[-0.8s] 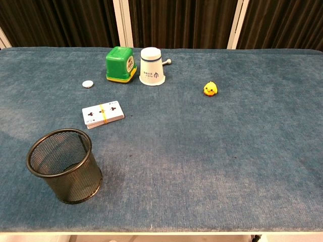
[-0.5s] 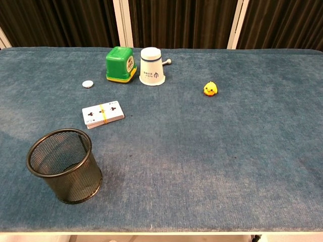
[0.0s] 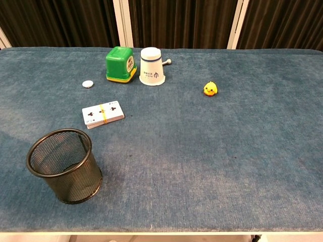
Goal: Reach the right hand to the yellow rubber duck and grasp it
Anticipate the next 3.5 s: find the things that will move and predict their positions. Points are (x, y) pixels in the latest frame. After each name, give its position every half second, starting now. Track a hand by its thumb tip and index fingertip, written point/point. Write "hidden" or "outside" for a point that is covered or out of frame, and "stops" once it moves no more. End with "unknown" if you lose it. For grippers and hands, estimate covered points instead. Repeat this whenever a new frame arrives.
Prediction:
yellow rubber duck: (210, 89) (210, 89) (210, 89) (210, 89) (210, 89) (210, 89) (209, 89) (208, 71)
right robot hand: outside outside outside (251, 94)/(244, 75) (233, 93)/(227, 77) (218, 93)/(214, 79) (211, 93)/(209, 82) (208, 76)/(207, 64)

